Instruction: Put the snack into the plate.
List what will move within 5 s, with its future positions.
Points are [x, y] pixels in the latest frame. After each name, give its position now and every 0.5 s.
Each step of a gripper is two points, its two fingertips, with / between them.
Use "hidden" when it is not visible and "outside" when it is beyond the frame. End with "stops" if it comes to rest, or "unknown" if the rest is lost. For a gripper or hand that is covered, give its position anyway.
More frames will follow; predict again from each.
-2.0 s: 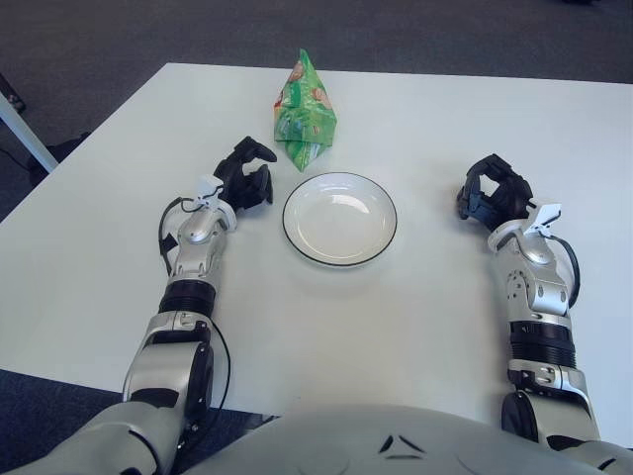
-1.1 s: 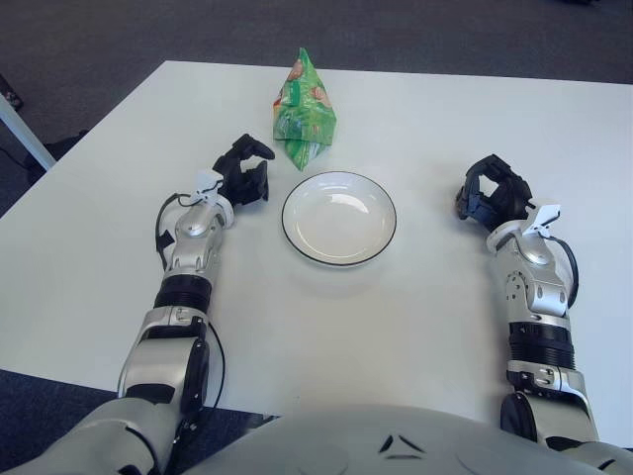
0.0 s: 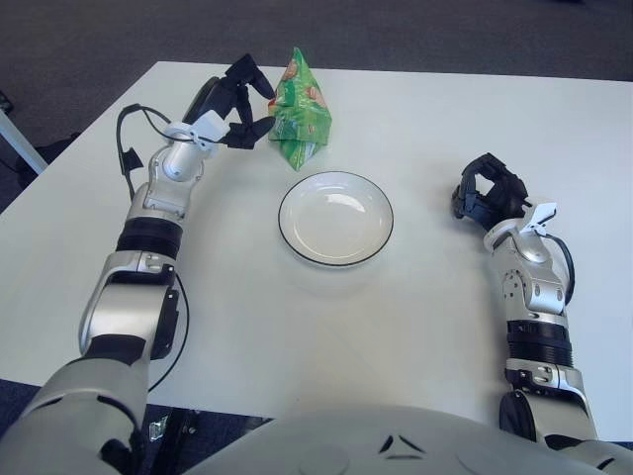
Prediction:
left gripper: [274, 120]/[273, 97] [280, 124]/[282, 89] [286, 128]/[307, 75] [285, 133]/[329, 67] [288, 143]/[345, 86] [284, 148]/[346, 109] [284, 148]/[338, 126] [289, 144]/[328, 134] [291, 145]/[324, 134] [290, 148]/[321, 135] [291, 152]/[321, 136]

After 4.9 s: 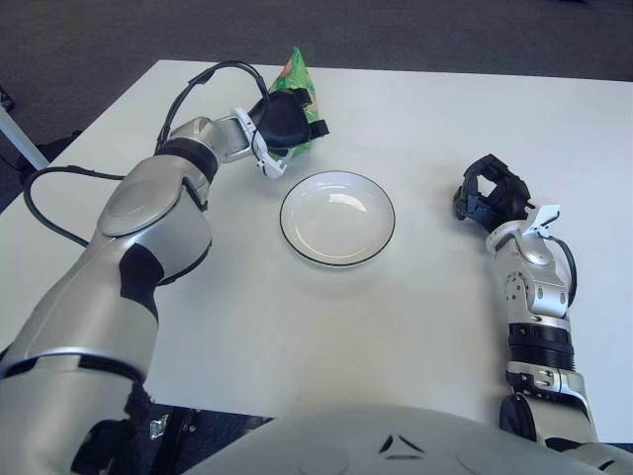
green snack bag: [292, 110] [294, 118] [293, 127] [293, 129] [293, 129] [293, 129] [293, 129] [294, 128] [298, 126] [301, 125] [306, 125]
left gripper: [289, 149]/[320, 134] [305, 166]/[325, 153] [316, 170]/[335, 154] [308, 172]/[325, 152] [297, 152]/[317, 127] [273, 151]/[313, 115] [260, 156]/[313, 113] [254, 162]/[317, 120] [256, 162]/[324, 126] [266, 160]/[334, 125] [277, 164]/[341, 133]

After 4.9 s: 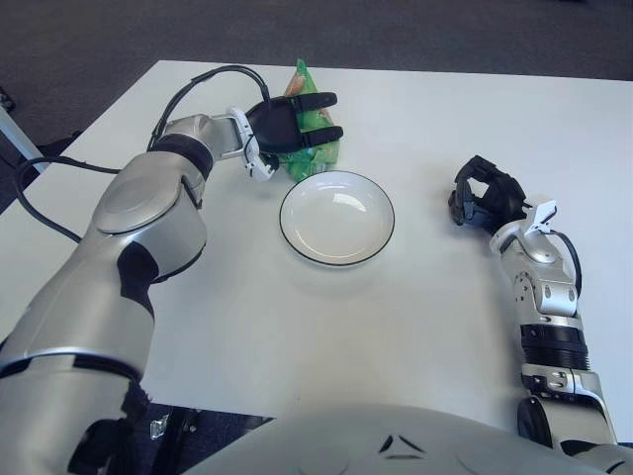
green snack bag: [307, 125] [304, 125] [301, 126] [298, 127] [295, 127] [287, 127] [276, 128] [265, 114] [272, 97] [284, 82] [307, 84]
left gripper: [276, 164]/[342, 133] [280, 163]/[337, 134] [284, 162]/[331, 135] [288, 160]/[325, 137] [285, 159]/[324, 133] [280, 158]/[318, 130] [273, 154]/[306, 122] [267, 136]/[298, 105] [276, 121]/[304, 89] [289, 111]/[315, 77] [306, 114]/[337, 82]

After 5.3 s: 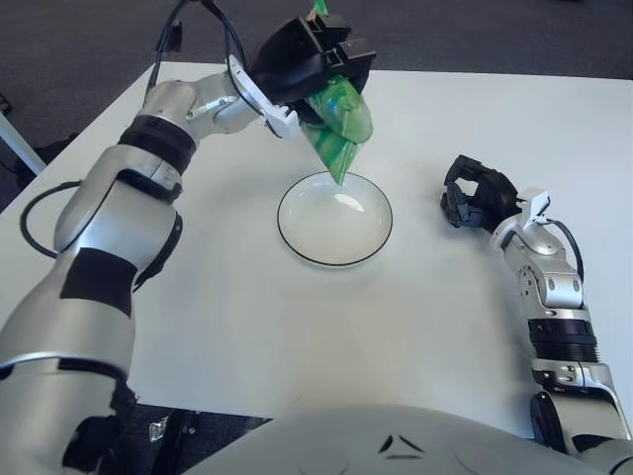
green snack bag: [327, 92] [330, 122] [333, 152] [336, 174] [339, 183] [342, 193] stops
left gripper: [321, 122]/[359, 91] [319, 147]/[359, 119] [317, 172]/[360, 147] [317, 192]/[361, 170] [320, 204]/[365, 186] [323, 217]/[369, 202] [322, 225]/[371, 212] [308, 241]/[381, 219] [298, 245]/[392, 205] [298, 238]/[400, 179] [287, 233]/[395, 165]

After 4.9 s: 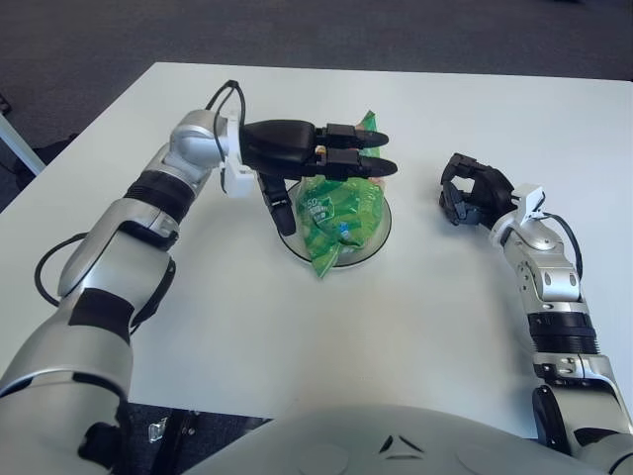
left gripper: [288, 235]/[397, 168] [283, 225]/[390, 152] [280, 214]/[368, 128] [277, 204]/[342, 102] [279, 190]/[316, 110] [282, 176]/[290, 127] [280, 173]/[273, 142] [272, 187]/[271, 156] [269, 193]/[269, 165] [267, 196]/[268, 172] [261, 196]/[262, 173]
right gripper: [442, 196]/[442, 183] [443, 195]/[443, 183] [443, 194]/[442, 182] [442, 193]/[441, 181] [445, 190]/[445, 178] [450, 186]/[449, 174] [452, 183]/[452, 171] [451, 184]/[453, 172] [458, 184]/[462, 171] [467, 184]/[474, 171] [474, 177]/[484, 163]

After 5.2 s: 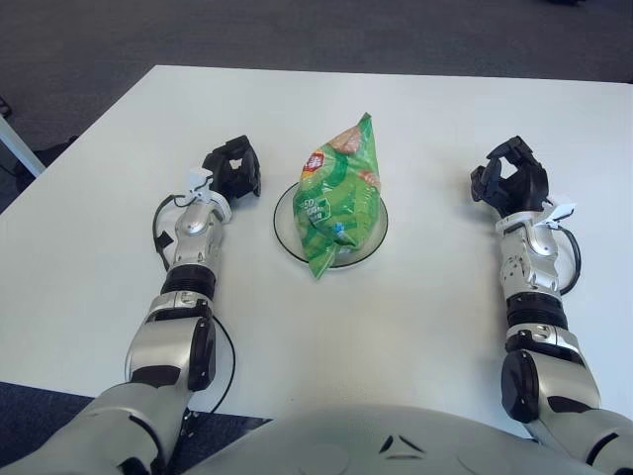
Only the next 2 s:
right gripper: [477, 172]/[488, 158] [476, 169]/[489, 160] [469, 176]/[481, 168] [460, 178]/[468, 171] [451, 177]/[455, 173]

